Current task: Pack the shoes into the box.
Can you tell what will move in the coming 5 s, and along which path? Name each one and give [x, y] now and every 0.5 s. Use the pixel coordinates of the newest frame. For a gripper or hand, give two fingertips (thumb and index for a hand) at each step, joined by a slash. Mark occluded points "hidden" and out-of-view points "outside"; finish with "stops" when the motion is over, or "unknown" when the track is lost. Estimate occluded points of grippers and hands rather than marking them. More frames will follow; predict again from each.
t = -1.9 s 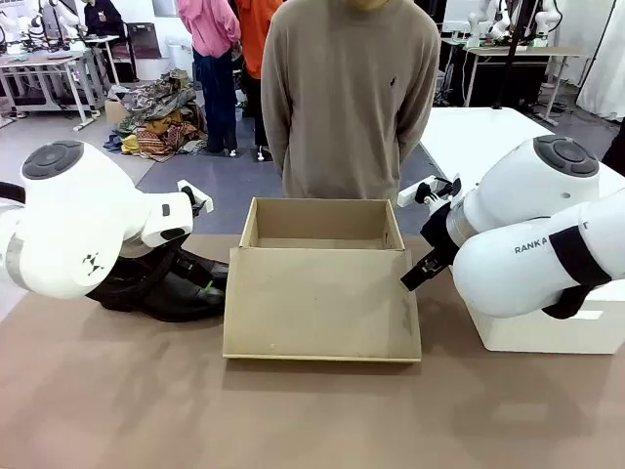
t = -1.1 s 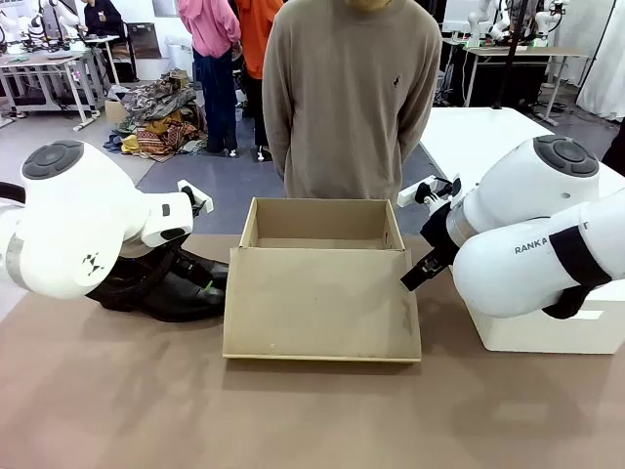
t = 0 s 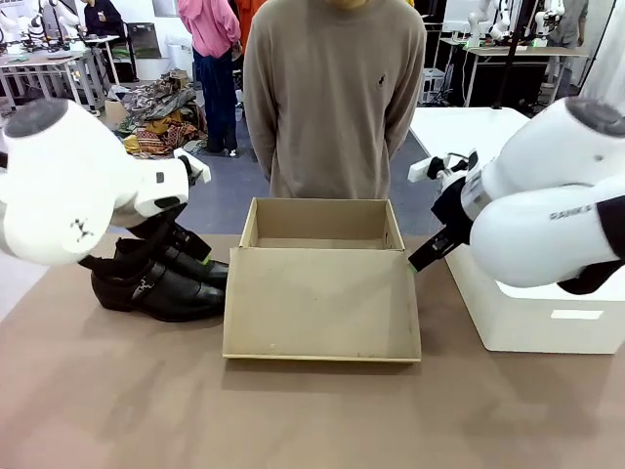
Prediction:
hand on the right: outside outside outside outside outside outside outside [417, 231]/[427, 237] [514, 192]/[532, 197] [526, 216]/[545, 215] [539, 239]/[558, 232]
robot's left gripper: [205, 258]/[172, 238] [198, 228]/[165, 206] [205, 224]/[174, 201] [205, 194]/[180, 166] [214, 192]/[196, 161] [214, 203]/[196, 171] [214, 201]/[196, 169] [206, 207]/[192, 173] [168, 212]/[168, 178] [124, 214]/[139, 183] [116, 220]/[135, 191]
robot's right gripper: [446, 245]/[413, 267] [461, 223]/[429, 246] [459, 208]/[431, 232] [456, 177]/[435, 204] [450, 174]/[439, 200] [455, 172]/[447, 198] stops

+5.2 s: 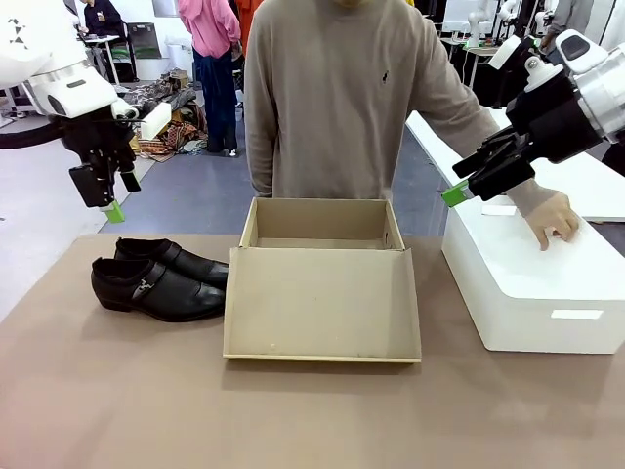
white tissue paper: [549, 261] [536, 201] [449, 142] [355, 158] [323, 243] [316, 269] [314, 252] [321, 254] [322, 251] [321, 260] [321, 268]
hand on the left: outside [272, 208]/[264, 219] [284, 174]/[279, 186] [285, 159]/[280, 171] [265, 197]/[249, 206] [263, 188]/[246, 194] [258, 151]/[248, 161] [271, 168]/[268, 183] [280, 190]/[276, 209] [319, 227]/[310, 256] [321, 246]/[307, 279]
hand on the right: [544, 248]/[563, 239] [503, 146]/[518, 139] [459, 83]/[464, 70] [424, 119]/[426, 106] [384, 195]/[402, 193] [379, 203]/[401, 215] [373, 181]/[389, 227] [358, 143]/[367, 165] [358, 161]/[348, 173] [349, 162]/[342, 182] [342, 193]/[340, 213]
robot's left gripper: [118, 219]/[136, 190] [118, 219]/[136, 190] [97, 214]/[117, 186] [107, 214]/[125, 190] [119, 209]/[137, 185] [120, 208]/[138, 185] [124, 212]/[141, 189] [136, 224]/[149, 200] [140, 229]/[153, 206] [140, 229]/[153, 206] [143, 234]/[156, 212]

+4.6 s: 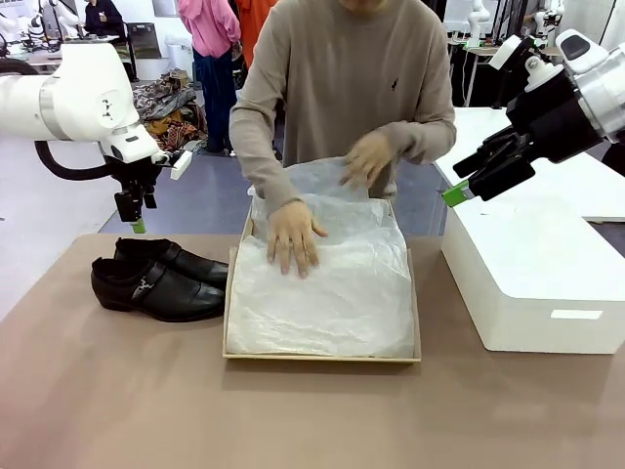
black leather shoe: [174, 265] [174, 265] [174, 265] [174, 265] [174, 265] [174, 265] [174, 265] [174, 265] [170, 257] [165, 248] [160, 238]
white tissue paper: [321, 262] [321, 269] [320, 277] [321, 269] [321, 276] stops
hand on the left: [326, 234]/[316, 266] [320, 249]/[305, 283] [314, 263]/[294, 300] [299, 303]/[281, 333] [304, 284]/[288, 315] [309, 182]/[306, 204] [299, 190]/[297, 207] [289, 197]/[288, 211] [285, 204]/[283, 218] [283, 210]/[279, 222] [281, 215]/[274, 227]
hand on the right: [347, 162]/[341, 184] [340, 201]/[340, 220] [334, 240]/[339, 257] [318, 234]/[317, 250] [287, 230]/[284, 245] [331, 187]/[332, 208] [341, 195]/[339, 212] [351, 203]/[346, 217] [366, 212]/[364, 225] [386, 224]/[389, 234] [406, 235]/[413, 244]
robot's left gripper: [140, 230]/[153, 207] [145, 235]/[158, 213] [144, 242]/[158, 223] [144, 244]/[158, 225] [148, 248]/[162, 229] [147, 254]/[161, 236] [147, 258]/[161, 241] [152, 256]/[159, 247] [155, 253]/[155, 253] [150, 247]/[150, 246] [139, 227]/[140, 226]

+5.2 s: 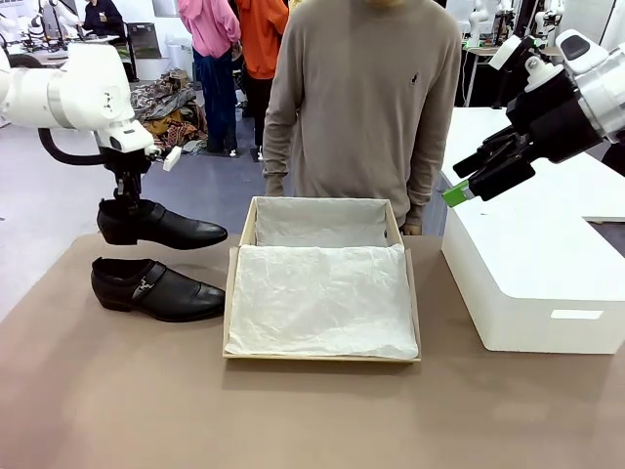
black leather shoe: [158, 226] [163, 195] [195, 189] [204, 191] [208, 191] [256, 192] [286, 197] [304, 201] [306, 204] [307, 205] [313, 213]
robot's left gripper: [136, 214]/[136, 214] [140, 187]/[140, 186] [170, 180]/[171, 179] [180, 183]/[180, 182] [183, 183]/[183, 183] [228, 184]/[229, 183] [264, 189]/[264, 188] [279, 192]/[279, 191] [280, 195]/[280, 194] [280, 196]/[280, 195] [289, 203]/[289, 203]

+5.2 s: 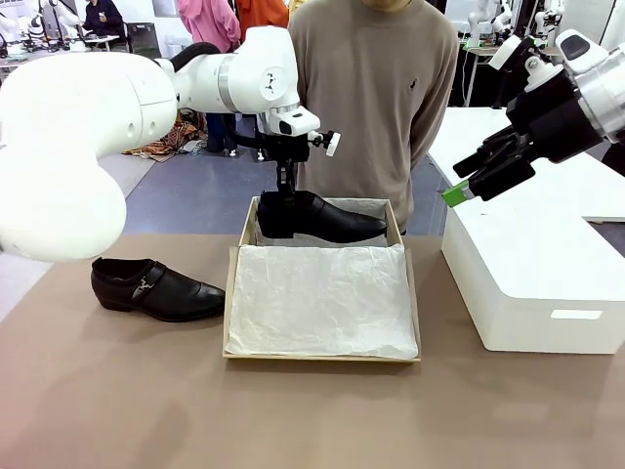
black leather shoe: [317, 218] [317, 225] [316, 233] [314, 239] [311, 244] stops
robot's left gripper: [292, 208]/[292, 208] [295, 217]/[295, 216] [288, 224]/[288, 223] [288, 229]/[288, 228] [286, 225]/[285, 215] [276, 203]/[273, 186] [279, 205]/[277, 188] [279, 205]/[277, 188] [266, 179]/[268, 160] [215, 162]/[221, 143] [181, 185]/[194, 164]

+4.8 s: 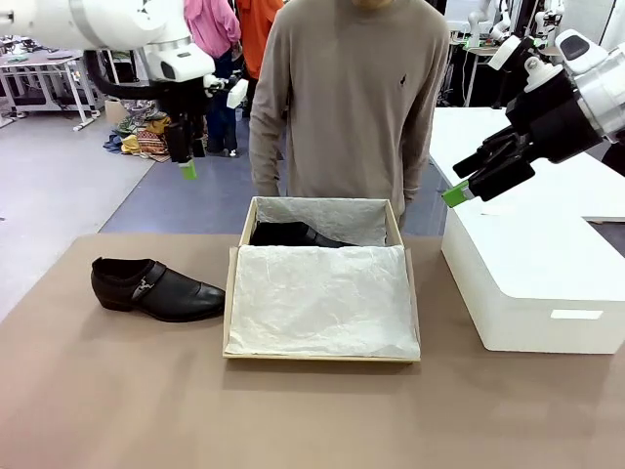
black leather shoe: [310, 246] [310, 246] [310, 246] [316, 229] [311, 234] [318, 233] [321, 236] stops
hand on the left: [277, 214]/[270, 226] [284, 180]/[274, 182] [286, 231]/[283, 243] [294, 208]/[286, 215] [291, 229]/[279, 241] [279, 191]/[263, 202] [267, 199]/[257, 211] [272, 206]/[285, 210] [283, 217]/[304, 232] [311, 224]/[296, 245] [302, 238]/[289, 250]
hand on the right: [396, 223]/[399, 234] [378, 175]/[380, 190] [337, 224]/[331, 241] [342, 226]/[333, 239] [336, 222]/[327, 238] [335, 214]/[328, 234] [333, 206]/[333, 232] [357, 185]/[353, 202] [366, 201]/[376, 207] [366, 239]/[377, 244] [334, 228]/[338, 244]
robot's left gripper: [192, 176]/[203, 156] [178, 191]/[191, 170] [181, 189]/[193, 167] [179, 189]/[192, 167] [143, 200]/[156, 177] [121, 228]/[134, 204] [121, 230]/[134, 206] [122, 236]/[135, 212] [118, 253]/[131, 231] [118, 262]/[132, 241] [120, 267]/[134, 245]

